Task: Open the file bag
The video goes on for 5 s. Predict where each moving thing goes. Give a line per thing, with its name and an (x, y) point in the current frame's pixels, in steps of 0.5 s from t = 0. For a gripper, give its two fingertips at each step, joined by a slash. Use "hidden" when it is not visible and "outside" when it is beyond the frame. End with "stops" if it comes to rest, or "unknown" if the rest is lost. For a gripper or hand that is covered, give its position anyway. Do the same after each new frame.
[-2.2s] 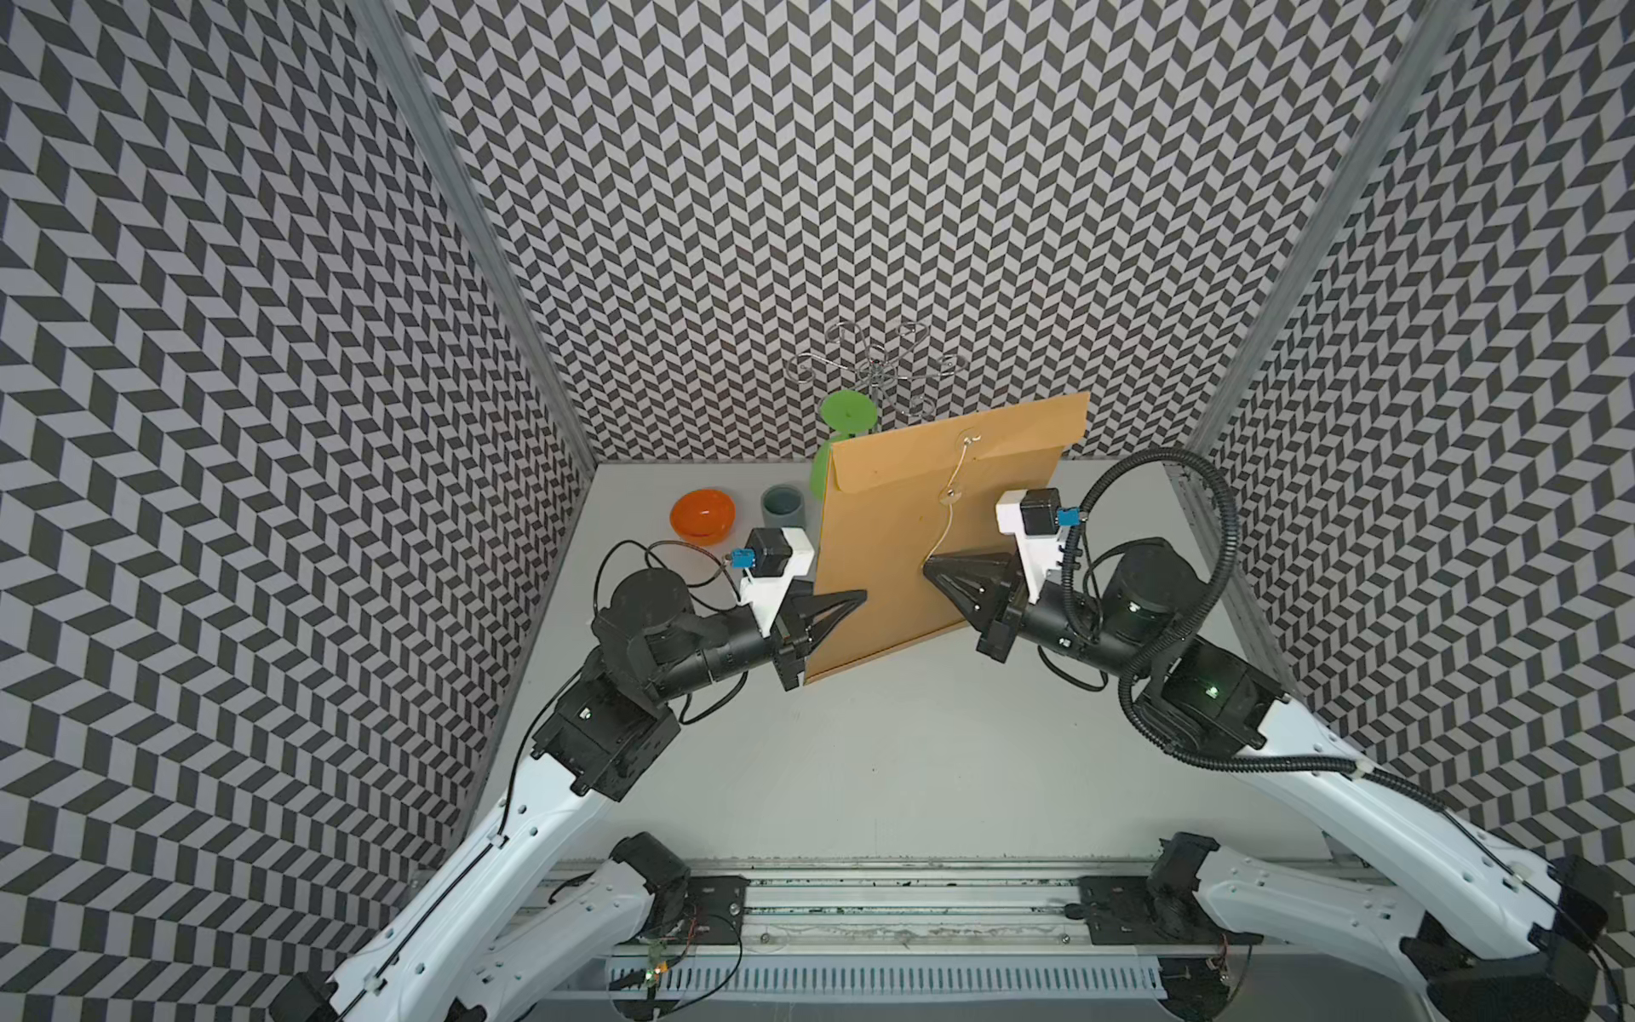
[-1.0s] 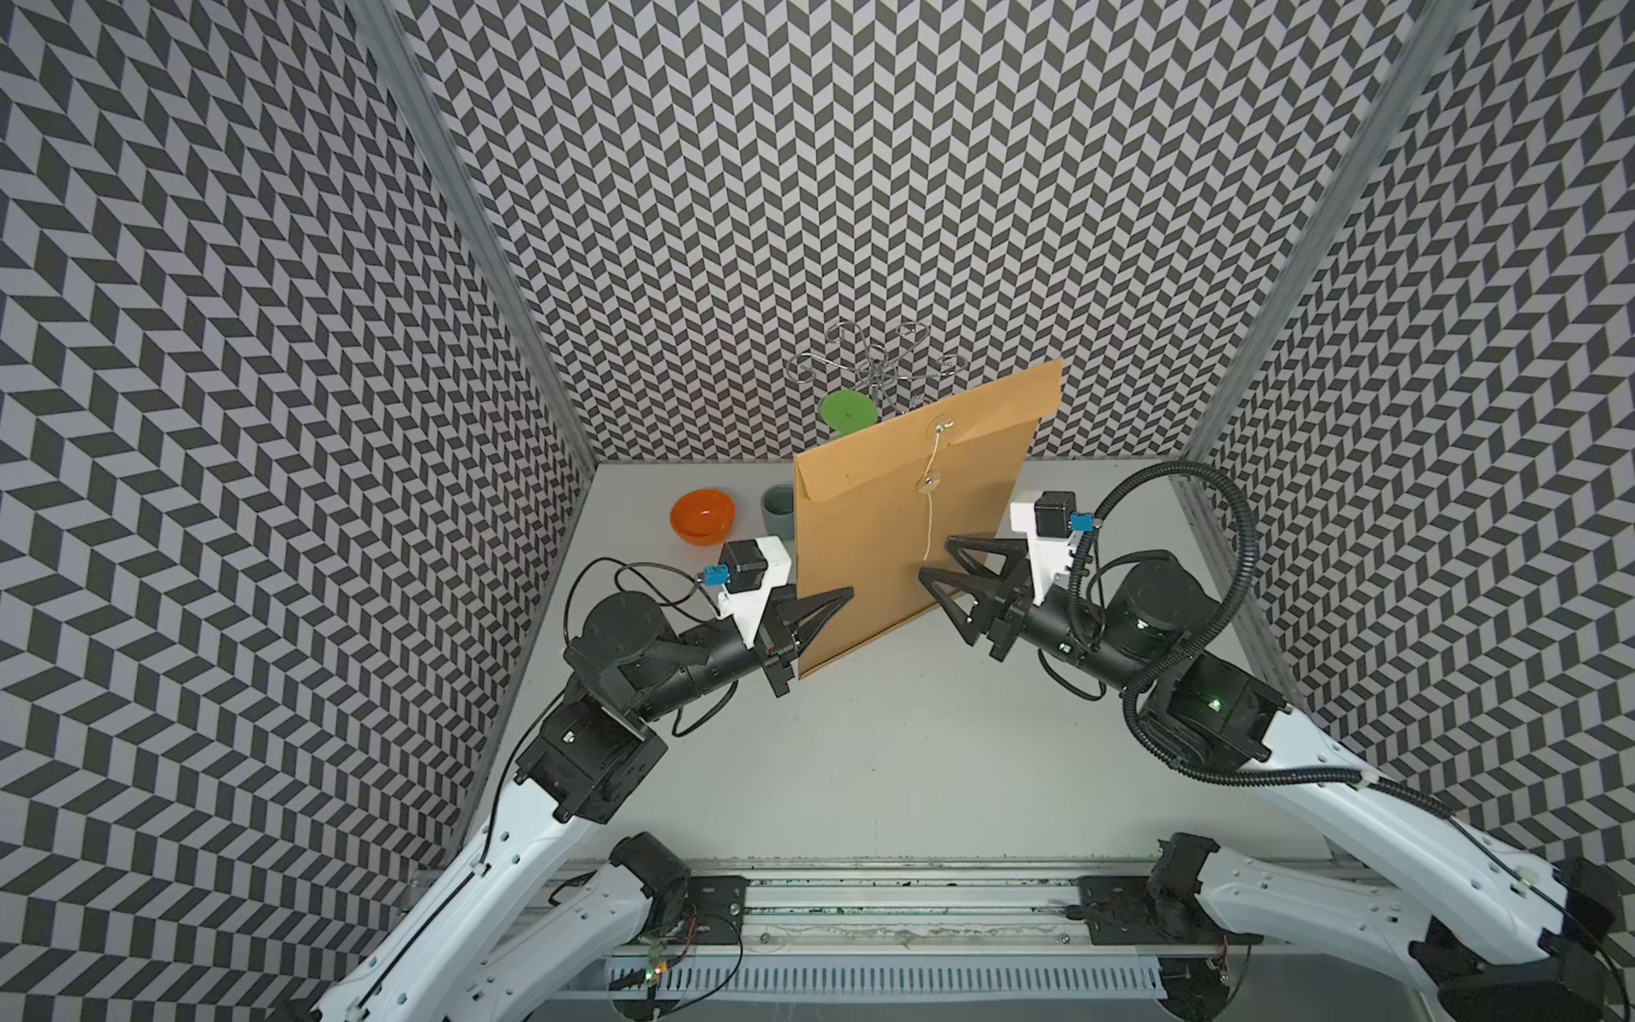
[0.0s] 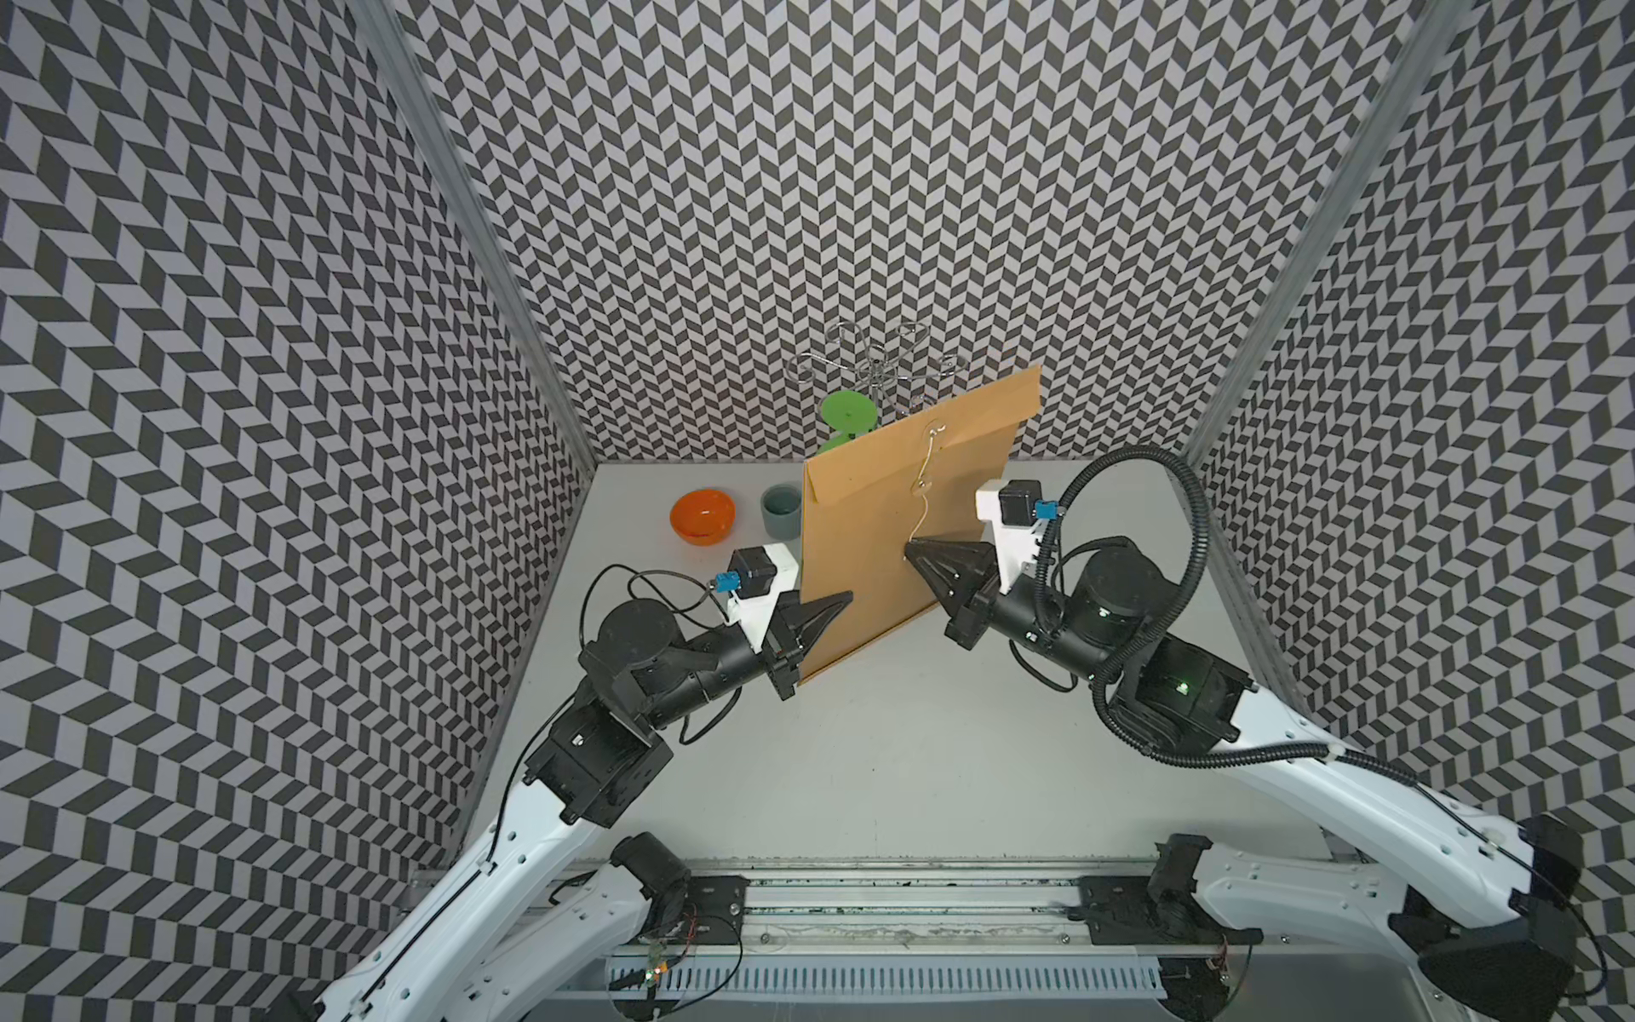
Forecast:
brown paper file bag: (904, 521) (904, 522) (891, 529) (876, 547) (879, 536) (883, 528) stops
robot's left gripper: (850, 593)/(851, 594) (842, 579)/(843, 580) (843, 597)/(844, 598) (826, 613)/(826, 614) (832, 601)/(833, 602) (833, 606)/(834, 608) (836, 610)/(837, 611) (842, 620)/(843, 621) (819, 595)/(819, 597) stops
robot's right gripper: (906, 549)/(907, 547) (911, 578)/(912, 576) (885, 548)/(886, 546) (957, 453)/(959, 452) (883, 588)/(932, 539) (887, 565)/(928, 521) (872, 581)/(891, 549) (854, 571)/(865, 553) (859, 585)/(871, 561) (868, 614)/(893, 557) (842, 601)/(857, 563)

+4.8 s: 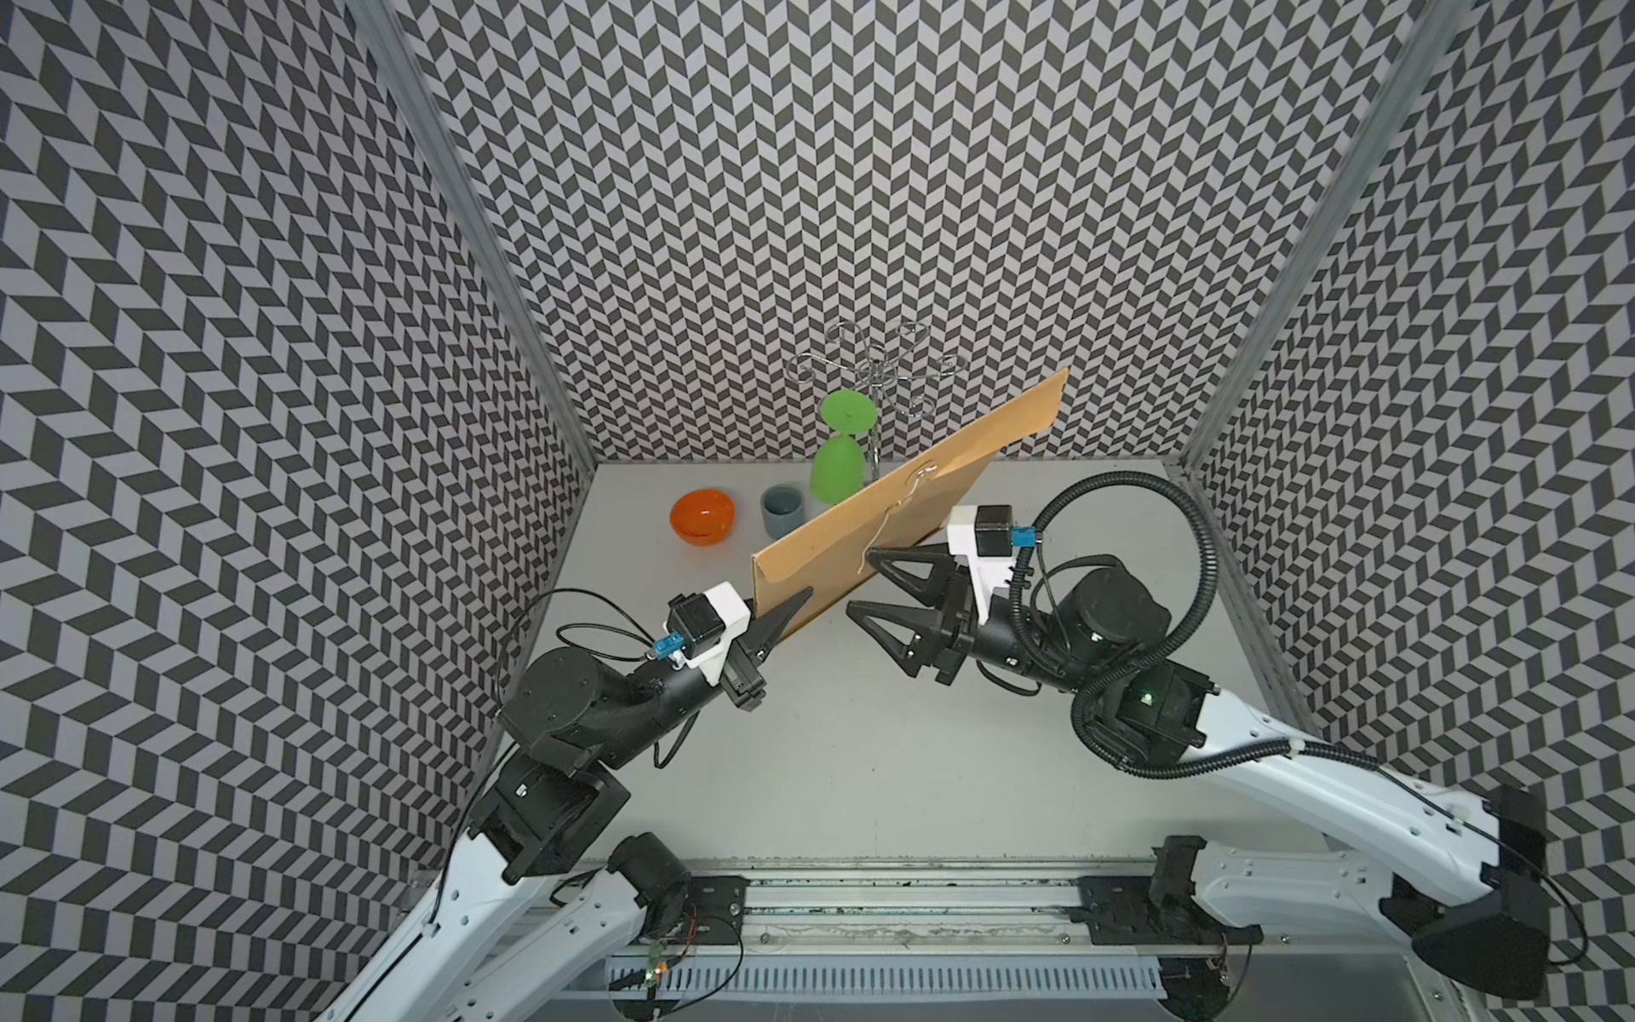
brown paper file bag: (886, 519) (884, 522) (882, 525) (880, 538) (879, 557) (878, 545) (888, 526) (894, 524) (874, 506) (899, 531) (899, 535)
robot's right gripper: (849, 604)/(868, 556) (841, 600)/(855, 560) (847, 579)/(856, 557) (850, 574)/(851, 571) (855, 593)/(856, 590) (970, 525)/(971, 522) (988, 533)/(991, 532) (901, 591)/(903, 590) (860, 586)/(862, 584) (856, 515)/(858, 513) (963, 448)/(965, 446)

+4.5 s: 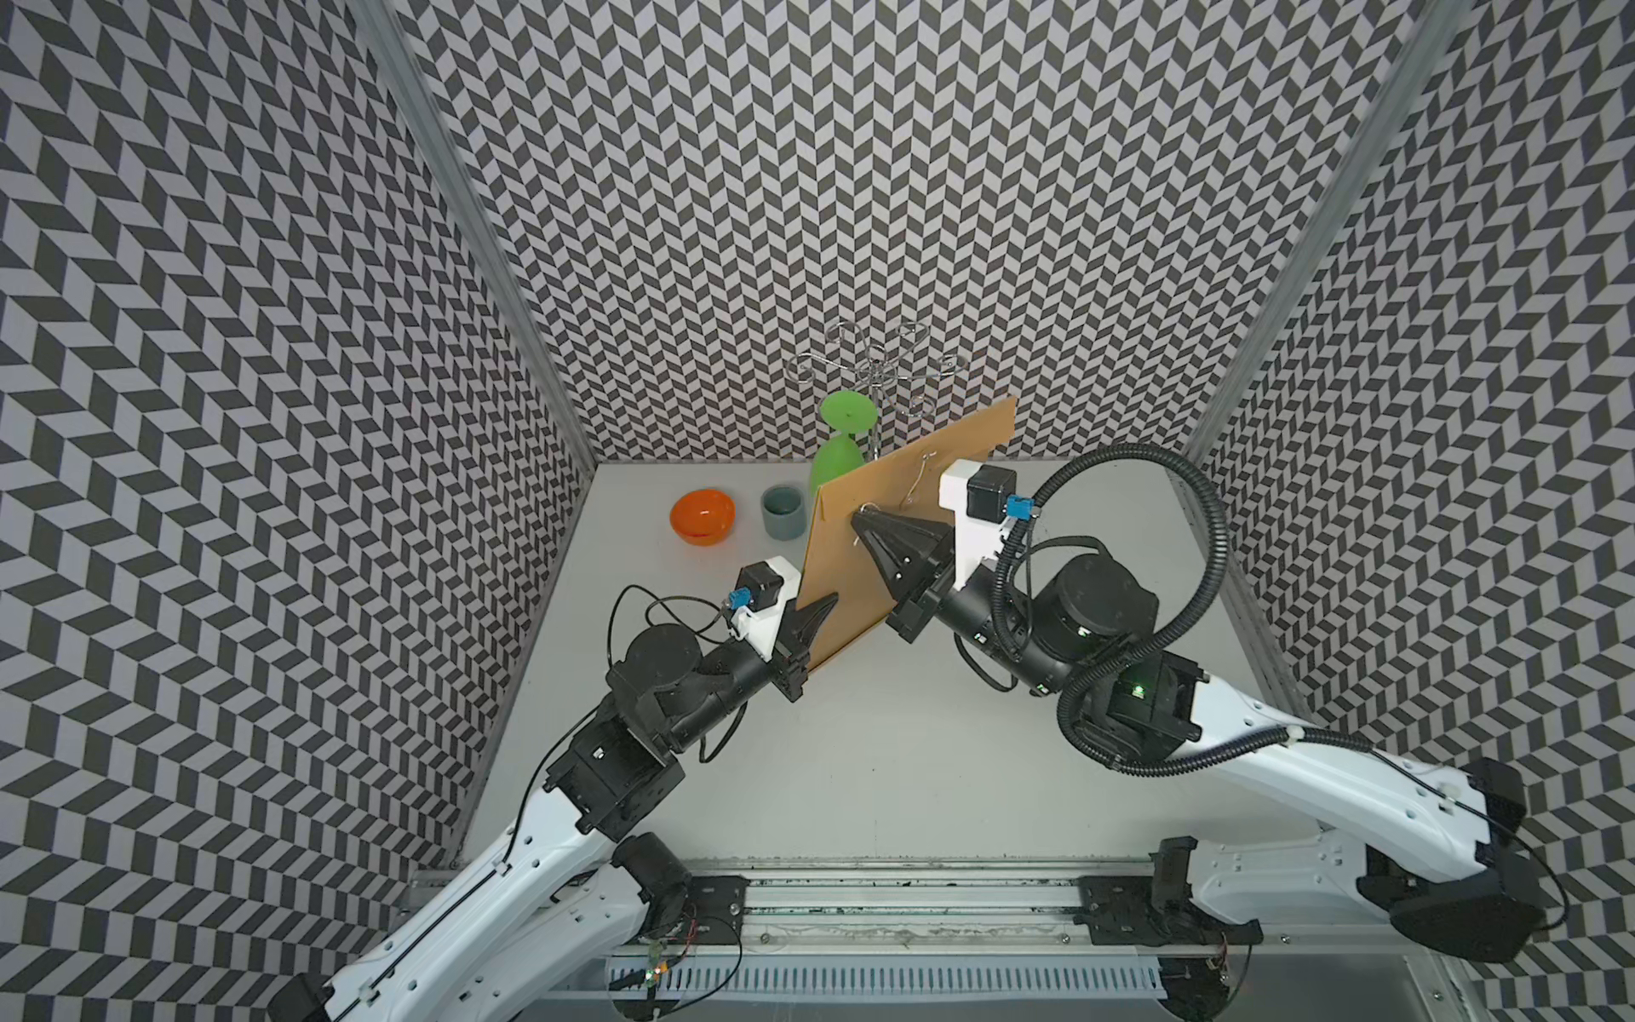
brown paper file bag: (899, 531) (899, 535) (899, 538) (903, 533) (898, 544) (905, 563) (913, 588) (915, 605) stops
robot's left gripper: (835, 593)/(836, 594) (834, 600)/(834, 601) (840, 603)/(841, 604) (846, 592)/(847, 593) (846, 603)/(847, 604) (853, 633)/(853, 634) (856, 642)/(857, 643) (858, 647)/(858, 647) (863, 646)/(863, 647) (866, 651)/(867, 652) (869, 665)/(870, 666)
robot's right gripper: (856, 515)/(858, 513) (963, 448)/(965, 446) (956, 486)/(958, 484) (846, 561)/(848, 559) (877, 445)/(879, 443) (905, 439)/(907, 437) (985, 480)/(987, 479) (1009, 495)/(1011, 494) (915, 469)/(917, 467) (932, 492)/(934, 490) (1015, 497)/(1018, 495)

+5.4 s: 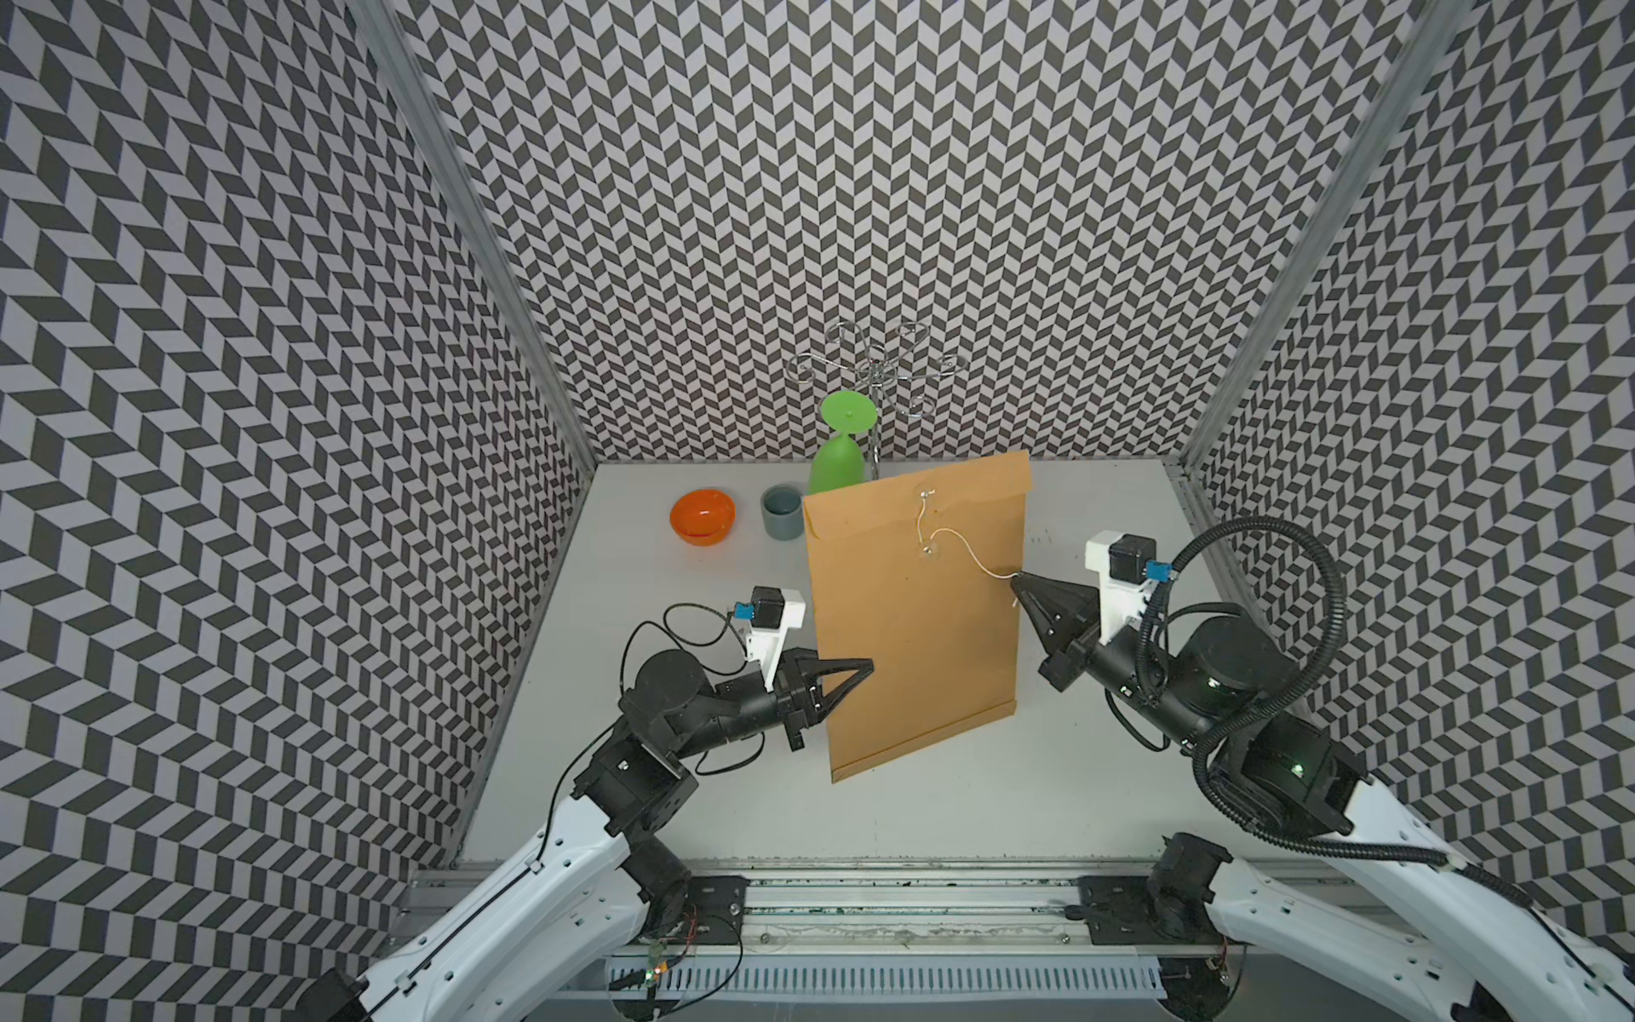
brown paper file bag: (920, 611) (915, 606) (910, 590) (923, 620) (930, 636) (935, 640) (961, 659) (966, 669) (925, 701) (949, 705) (963, 709)
robot's left gripper: (871, 663)/(872, 663) (864, 659)/(864, 660) (859, 646)/(860, 647) (878, 655)/(878, 656) (886, 674)/(887, 674) (892, 677)/(892, 678) (909, 692)/(909, 693) (910, 704)/(910, 705) (886, 709)/(886, 709) (820, 671)/(853, 673) (921, 708)/(922, 708)
robot's right gripper: (1011, 580)/(1013, 579) (1002, 621)/(1004, 620) (933, 686)/(934, 684) (890, 593)/(892, 591) (963, 474)/(966, 473) (961, 488)/(963, 486) (896, 473)/(898, 471) (965, 449)/(967, 447) (1007, 488)/(1009, 487) (1003, 492)/(1006, 493) (995, 507)/(997, 507)

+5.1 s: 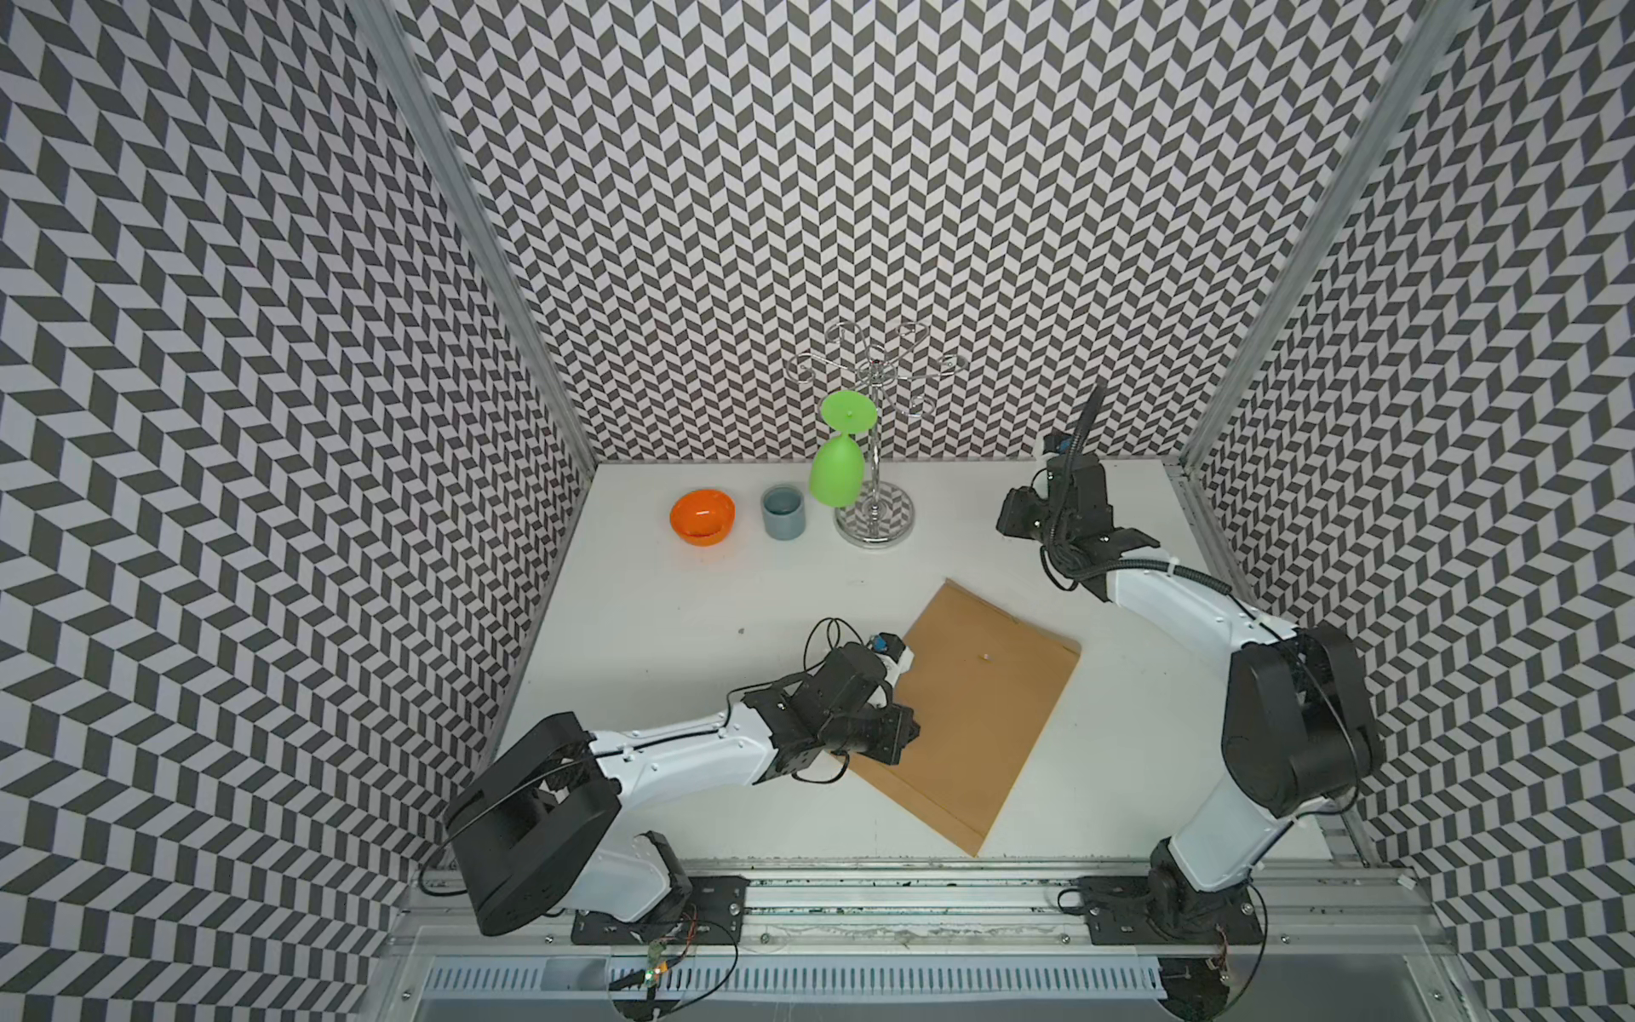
robot's left gripper: (917, 729)/(917, 730) (896, 756)/(896, 756) (896, 752)/(897, 752) (895, 750)/(896, 750) (894, 749)/(895, 750) (891, 751)/(892, 751) (886, 748)/(894, 750) stops
robot's right gripper: (1011, 496)/(1013, 496) (1053, 486)/(1054, 486) (1020, 477)/(1047, 488) (1038, 485)/(1081, 496) (1011, 606)/(1022, 608) (1025, 588)/(1036, 590) (1002, 577)/(1012, 579) (1011, 532)/(1055, 540) (1024, 623)/(1049, 628) (1008, 593)/(1024, 596) (962, 570)/(976, 570)

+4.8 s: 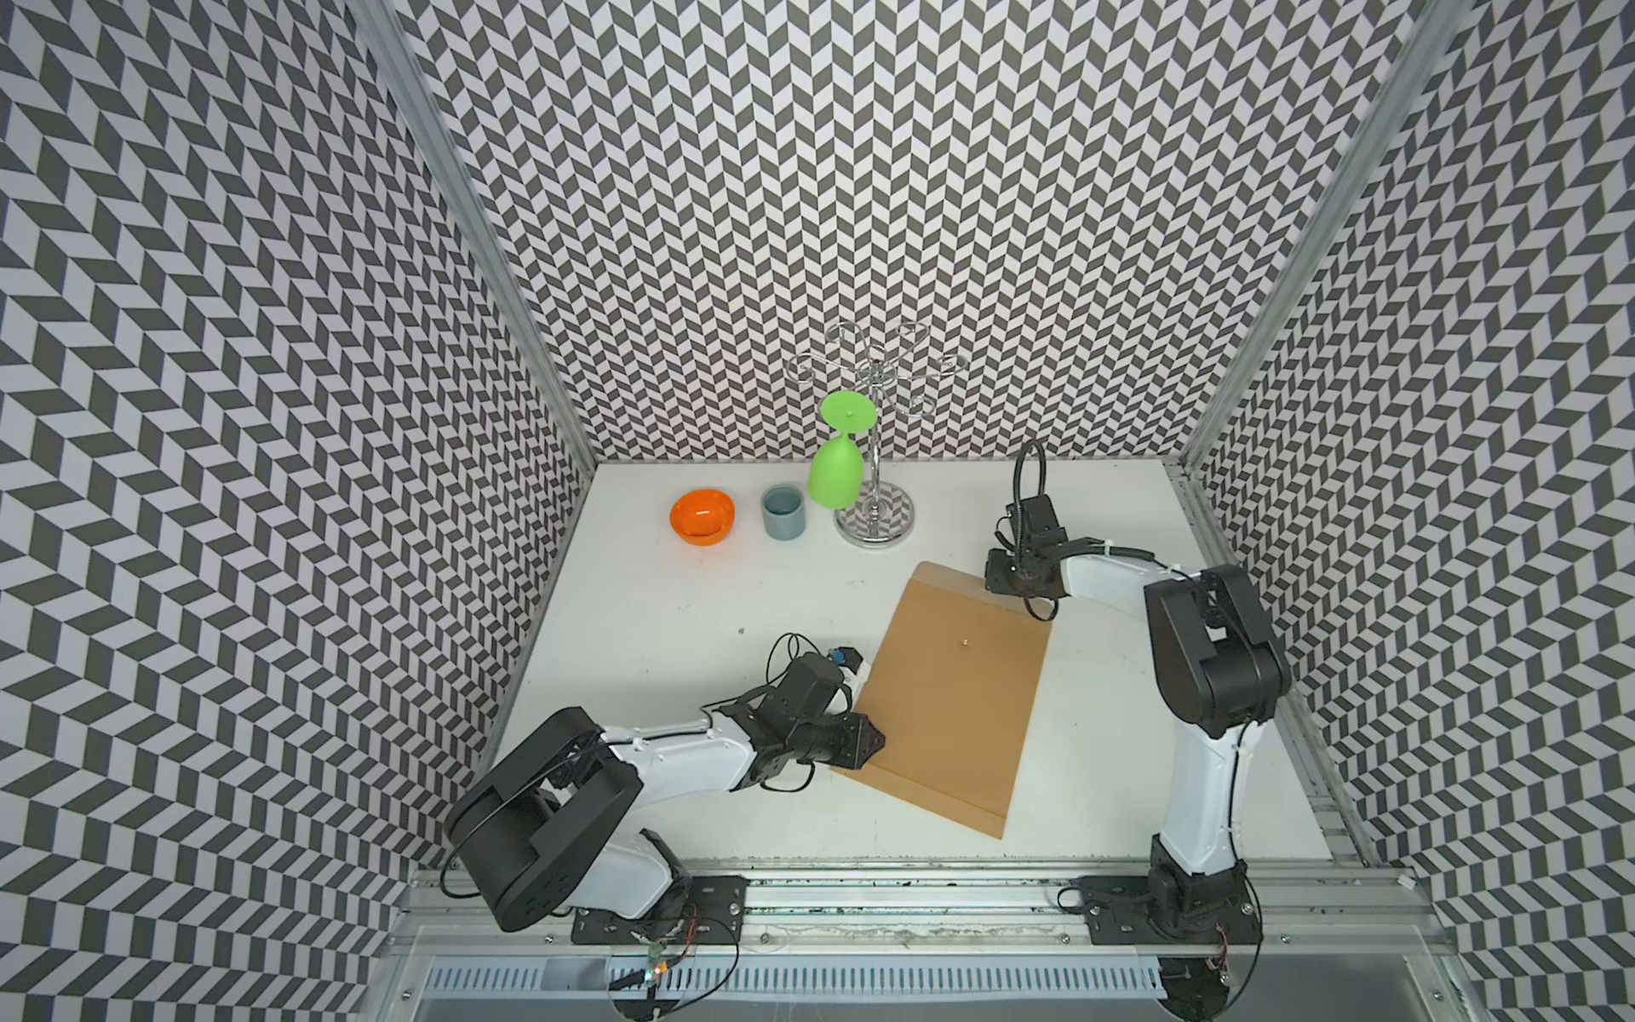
robot's left gripper: (876, 742)/(885, 744) (874, 747)/(883, 749) (876, 747)/(885, 748) (876, 746)/(885, 747) (876, 746)/(885, 747) (879, 747)/(887, 748) (890, 753)/(898, 755) (887, 733)/(898, 736) (898, 706)/(908, 709) (895, 667)/(907, 671) (849, 584)/(881, 597)
robot's right gripper: (990, 576)/(1005, 578) (952, 569)/(967, 570) (983, 554)/(1025, 558) (1031, 612)/(1063, 618) (1030, 600)/(1042, 603) (1006, 579)/(1012, 580) (987, 568)/(994, 569) (987, 570)/(1017, 575) (995, 589)/(1033, 598) (999, 587)/(1039, 596) (1038, 576)/(1082, 584)

